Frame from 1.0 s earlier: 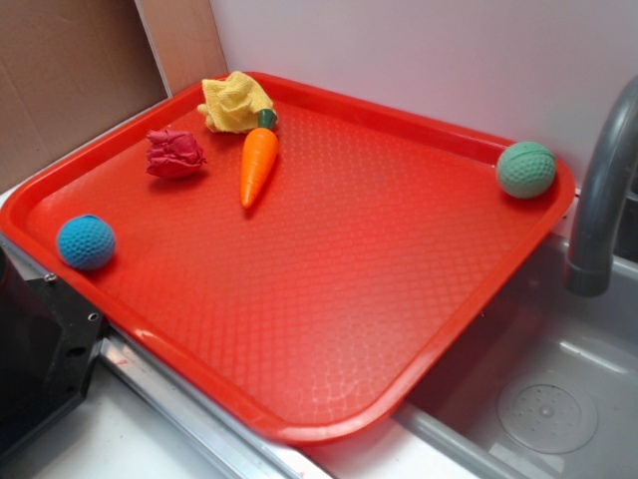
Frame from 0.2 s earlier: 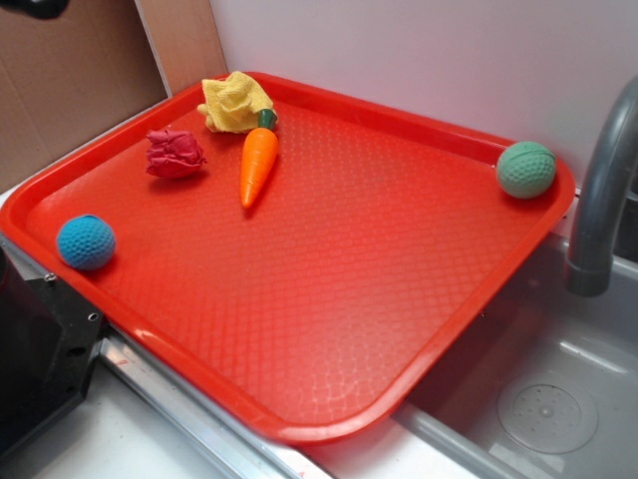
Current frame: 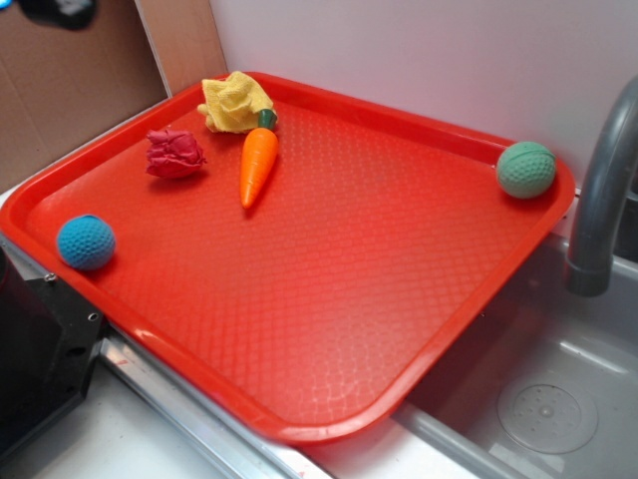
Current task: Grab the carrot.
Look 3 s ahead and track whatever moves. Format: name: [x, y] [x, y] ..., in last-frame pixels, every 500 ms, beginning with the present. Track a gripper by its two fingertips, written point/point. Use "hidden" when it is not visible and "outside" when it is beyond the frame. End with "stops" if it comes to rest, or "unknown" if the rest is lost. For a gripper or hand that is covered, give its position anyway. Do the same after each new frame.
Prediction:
orange toy carrot: [259, 159] [259, 159] [259, 159] [261, 151] [262, 142] [264, 134] [206, 105]
robot's right gripper: [19, 15]/[89, 27] [167, 85]/[244, 76] [198, 127]/[271, 117] [228, 164]/[296, 155] [274, 153]/[322, 147] [276, 145]/[324, 144] [234, 108]/[277, 116]

